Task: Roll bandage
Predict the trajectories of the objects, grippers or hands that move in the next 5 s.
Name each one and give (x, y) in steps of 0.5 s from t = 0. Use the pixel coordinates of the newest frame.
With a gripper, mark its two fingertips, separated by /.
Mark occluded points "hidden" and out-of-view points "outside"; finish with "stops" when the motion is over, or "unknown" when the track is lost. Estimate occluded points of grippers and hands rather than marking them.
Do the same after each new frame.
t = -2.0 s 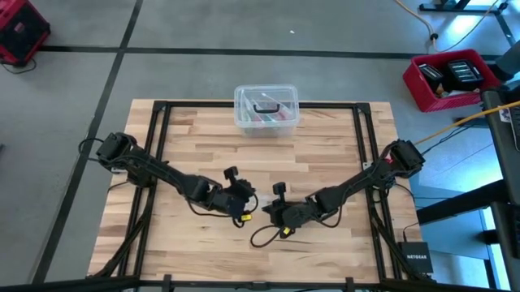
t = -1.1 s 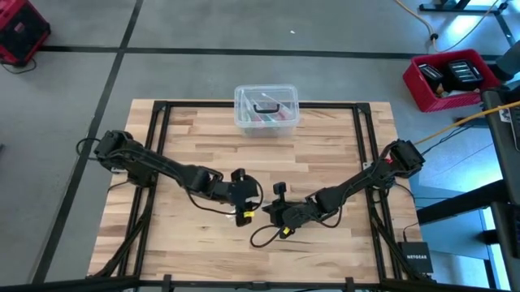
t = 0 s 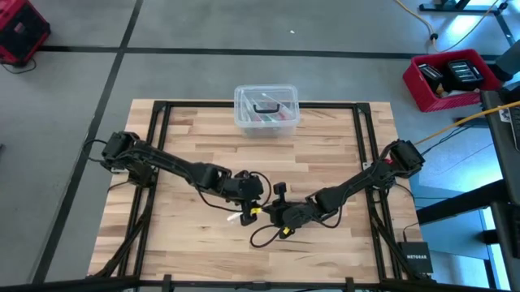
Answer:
clear plastic bag: (242, 207) (242, 207) (242, 207) (241, 206) (242, 206) (246, 203) (248, 202) (253, 201) (257, 198) (262, 195) (261, 194)
robot's left gripper: (260, 199)/(261, 206) (254, 204)/(255, 211) (254, 203)/(256, 209) (253, 198)/(254, 205) (255, 198)/(256, 205) (255, 203)/(257, 210) (255, 207)/(256, 214) (257, 202)/(258, 209) (259, 198)/(259, 199) (254, 203)/(254, 203) (259, 191)/(259, 191)

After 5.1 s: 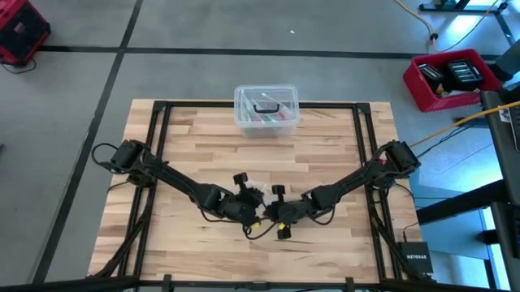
clear plastic bag: (261, 194) (260, 194) (259, 192) (261, 191) (261, 190) (261, 190) (260, 192) (261, 196) (261, 199) (267, 202) (267, 202)
robot's right gripper: (264, 215)/(264, 215) (262, 216)/(262, 215) (258, 217)/(258, 215) (258, 220)/(259, 208) (262, 221)/(262, 204) (257, 216)/(258, 201) (253, 227)/(253, 214) (256, 231)/(256, 217) (257, 224)/(257, 211) (281, 226)/(280, 212) (294, 224)/(292, 211)

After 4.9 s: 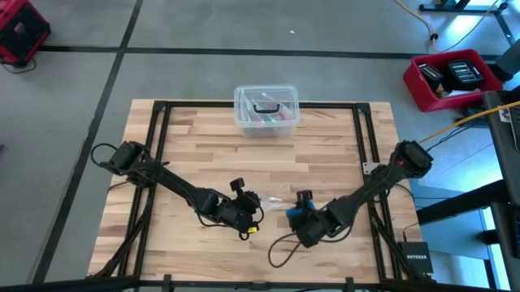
clear plastic bag: (267, 202) (267, 202) (267, 203) (267, 203) (267, 203) (267, 203) (267, 203) (272, 212) (273, 211) (270, 207) (270, 203)
blue bandage roll: (300, 209) hidden hidden hidden hidden hidden (292, 214) (270, 226) stops
robot's left gripper: (261, 200)/(261, 200) (260, 200)/(261, 201) (260, 201)/(261, 201) (261, 201)/(261, 201) (260, 201)/(260, 201) (260, 201)/(261, 201) (261, 201)/(261, 202) (269, 213)/(269, 213) (272, 212)/(272, 212) (272, 205)/(272, 205) (271, 204)/(271, 204)
robot's right gripper: (294, 222)/(293, 209) (291, 219)/(289, 206) (291, 216)/(291, 211) (292, 221)/(291, 207) (297, 223)/(296, 209) (296, 216)/(296, 209) (287, 216)/(287, 212) (262, 236)/(262, 232) (261, 243)/(260, 239) stops

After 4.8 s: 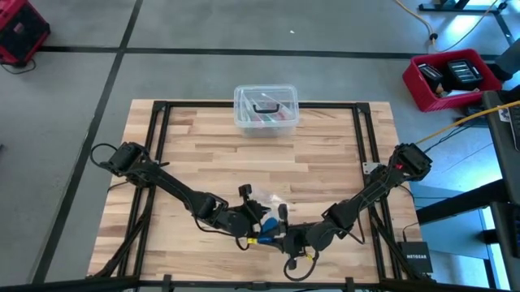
blue bandage roll: (268, 230) (271, 226) (273, 223) (270, 224) (268, 228) (270, 228) (273, 226) (276, 225) (283, 221) (283, 221) (286, 228)
robot's left gripper: (271, 205)/(271, 205) (272, 213)/(272, 213) (271, 213)/(271, 213) (270, 213)/(270, 214) (272, 213)/(272, 214) (272, 213)/(272, 214) (273, 211)/(273, 211) (274, 216)/(274, 216) (267, 204)/(267, 205) (265, 208)/(265, 208) (264, 208)/(264, 208)
robot's right gripper: (260, 242)/(259, 238) (263, 234)/(263, 231) (265, 231)/(264, 227) (264, 236)/(264, 232) (259, 242)/(258, 238) (258, 239)/(258, 235) (261, 240)/(260, 236) (264, 238)/(264, 234) (279, 221)/(280, 217) (278, 223)/(280, 212) (296, 240)/(295, 224)

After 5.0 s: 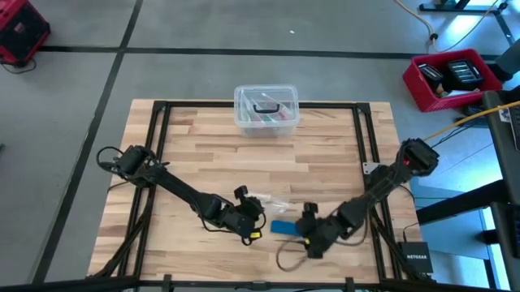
clear plastic bag: (269, 204) (269, 204) (269, 202) (269, 194) (270, 187) (267, 185) (263, 183) (262, 186) (261, 190) (255, 193) (253, 200)
blue bandage roll: (286, 228) (286, 227) (284, 225) (281, 218) (277, 211) (279, 206) (274, 195) (271, 197) (269, 198) (265, 200) (261, 203)
robot's left gripper: (264, 208)/(264, 208) (264, 208)/(264, 208) (264, 209)/(264, 209) (264, 199)/(264, 199) (267, 197)/(267, 197) (269, 199)/(269, 200) (270, 197)/(270, 197) (270, 198)/(271, 198) (270, 204)/(272, 210) (258, 203)/(261, 211) (260, 205)/(261, 209)
robot's right gripper: (296, 240)/(295, 224) (298, 235)/(300, 221) (293, 232)/(295, 223) (294, 235)/(294, 231) (287, 215)/(288, 212) (289, 208)/(291, 204) (281, 200)/(283, 197) (275, 199)/(277, 196) (276, 203)/(278, 200) (274, 206)/(276, 203) (272, 203)/(273, 200)

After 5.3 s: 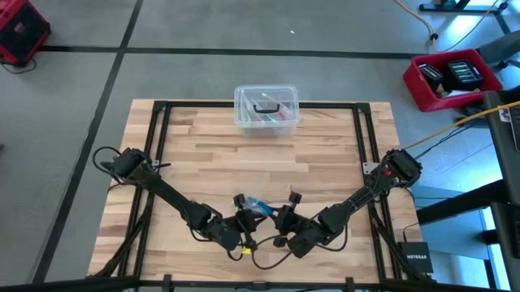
clear plastic bag: (253, 206) (254, 215) (251, 217) (249, 216) (247, 215) (245, 216) (242, 222) (239, 224) (241, 224) (247, 222) (259, 219)
blue bandage roll: (259, 207) (260, 217) (258, 221) (254, 223) (249, 224) (246, 225) (245, 226) (244, 226) (246, 225) (250, 225) (261, 222)
robot's left gripper: (267, 213)/(267, 213) (267, 219)/(268, 224) (259, 227)/(258, 238) (262, 224)/(261, 235) (256, 229)/(257, 239) (248, 203)/(249, 214) (255, 205)/(255, 215) (256, 209)/(255, 218) (260, 213)/(260, 214) (262, 216)/(262, 217) (270, 216)/(270, 217)
robot's right gripper: (266, 211)/(268, 207) (265, 220)/(265, 217) (266, 223)/(266, 220) (260, 231)/(260, 227) (256, 224)/(256, 220) (255, 225)/(255, 221) (256, 225)/(255, 221) (256, 224)/(255, 221) (252, 227)/(251, 222) (261, 236)/(257, 219) (286, 240)/(288, 223)

